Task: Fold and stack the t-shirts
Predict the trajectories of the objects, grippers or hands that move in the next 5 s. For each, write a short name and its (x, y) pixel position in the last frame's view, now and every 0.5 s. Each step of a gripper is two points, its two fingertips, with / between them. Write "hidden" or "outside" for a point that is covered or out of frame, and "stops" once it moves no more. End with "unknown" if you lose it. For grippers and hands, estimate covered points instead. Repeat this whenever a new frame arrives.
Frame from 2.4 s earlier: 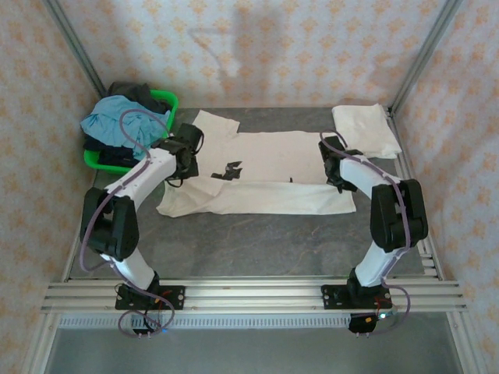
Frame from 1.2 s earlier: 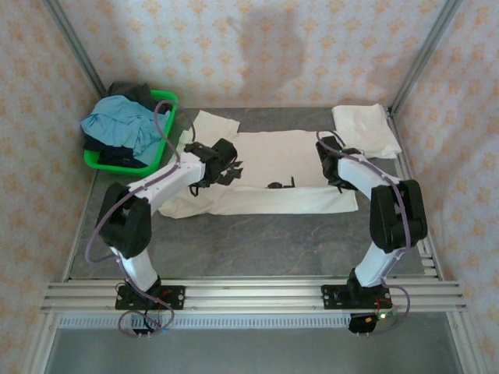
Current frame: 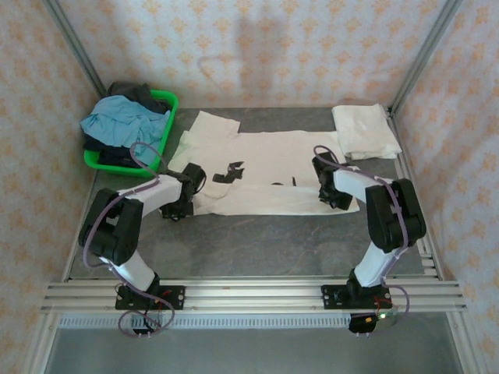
robot's left gripper: (169, 213)/(174, 213) (164, 217)/(164, 217) (153, 218)/(163, 212) (177, 203)/(188, 199) (185, 202)/(191, 199) (184, 201)/(191, 197) (193, 198)/(204, 195) (210, 198)/(221, 197) (224, 184)/(224, 184) (209, 192)/(222, 195) (216, 193)/(217, 193)
robot's right gripper: (333, 200)/(344, 204) (339, 204)/(348, 210) (344, 203)/(354, 209) (346, 212)/(356, 218) (348, 213)/(358, 219) (358, 210)/(369, 219) (344, 203)/(355, 212) stops

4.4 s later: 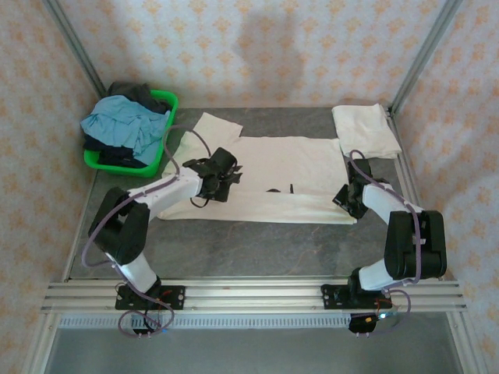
robot's left gripper: (208, 191)/(221, 194) (212, 194)/(219, 198) (221, 183)/(221, 183) (231, 175)/(231, 175) (203, 161)/(220, 167) (192, 176)/(208, 187) (199, 173)/(204, 178) (203, 169)/(203, 169) (207, 160)/(208, 163) (186, 147)/(210, 159) (170, 192)/(189, 186)
robot's right gripper: (341, 202)/(352, 210) (340, 202)/(352, 210) (341, 202)/(352, 210) (341, 203)/(352, 211) (342, 201)/(354, 210) (342, 201)/(354, 210) (342, 202)/(354, 210) (342, 202)/(354, 210) (342, 202)/(354, 210) (323, 193)/(337, 199) (276, 192)/(289, 193)

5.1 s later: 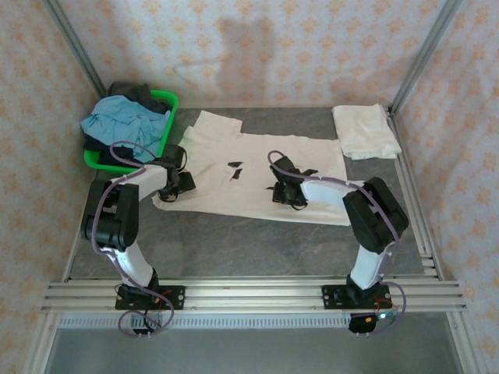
cream t-shirt with black print: (252, 173) (255, 185) (256, 189) (256, 189) (256, 189) (256, 189) (256, 189) (256, 189) (256, 189) (256, 188) (256, 193)
robot's left gripper: (171, 193)/(188, 186) (168, 214)/(184, 205) (183, 198)/(198, 194) (195, 190)/(201, 188) (197, 175)/(197, 175) (186, 170)/(192, 169) (202, 123)/(215, 122) (201, 130)/(216, 128) (201, 128)/(207, 126) (207, 125)/(207, 125) (197, 125)/(197, 125)
robot's right gripper: (280, 197)/(293, 198) (298, 211)/(312, 214) (296, 195)/(310, 198) (294, 195)/(309, 197) (296, 194)/(311, 196) (308, 187)/(324, 190) (329, 155)/(343, 161) (331, 150)/(345, 154) (330, 152)/(339, 155) (332, 153)/(332, 153) (333, 164)/(333, 164)

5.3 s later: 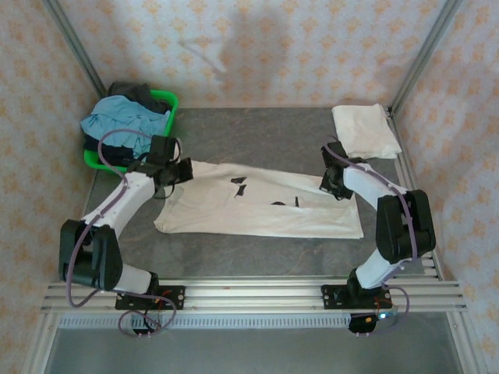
cream t-shirt with black print: (257, 202) (257, 204) (257, 204) (259, 197) (259, 203) (260, 206) (261, 206) (262, 206) stops
robot's left gripper: (188, 171)/(188, 171) (181, 183)/(181, 183) (180, 184)/(180, 184) (182, 135)/(182, 135) (177, 177)/(177, 177) (180, 198)/(180, 198) (187, 198)/(196, 195) (195, 199)/(195, 199) (181, 196)/(181, 196) (177, 198)/(186, 195) (214, 186)/(224, 187)
robot's right gripper: (337, 190)/(337, 190) (345, 194)/(354, 198) (335, 191)/(344, 197) (353, 162)/(353, 162) (353, 187)/(353, 187) (353, 201)/(354, 202) (355, 204)/(363, 209) (355, 203)/(356, 204) (356, 196)/(356, 196) (357, 198)/(363, 202) (349, 211)/(357, 216)

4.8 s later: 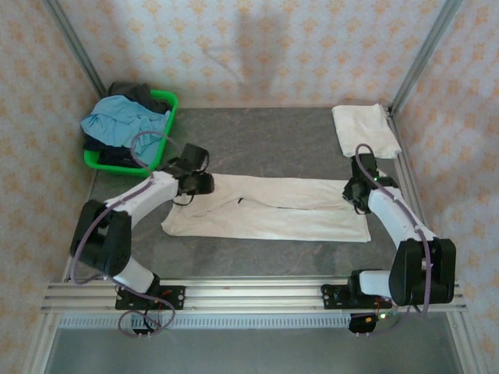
robot's left gripper: (199, 186)/(209, 186) (217, 186)/(226, 188) (223, 184)/(224, 184) (221, 180)/(221, 180) (213, 197)/(215, 198) (212, 182)/(224, 183) (196, 190)/(208, 189) (191, 185)/(206, 183) (204, 185)/(218, 183) (232, 200)/(234, 200) (225, 191)/(234, 192)
robot's right gripper: (353, 196)/(361, 201) (350, 209)/(356, 214) (349, 207)/(356, 212) (349, 207)/(355, 212) (349, 205)/(356, 210) (351, 204)/(358, 209) (351, 203)/(359, 208) (339, 188)/(351, 196) (333, 187)/(345, 194) (335, 190)/(348, 197) (336, 193)/(348, 200)

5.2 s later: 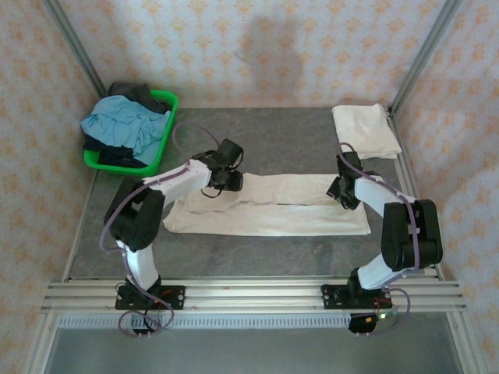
robot's left gripper: (227, 183)/(237, 184) (231, 202)/(239, 203) (232, 216)/(241, 217) (234, 186)/(242, 187) (231, 217)/(238, 219) (229, 216)/(240, 216) (205, 189)/(217, 187) (199, 204)/(201, 203) (196, 188)/(203, 187) (190, 176)/(194, 175) (182, 176)/(196, 172)

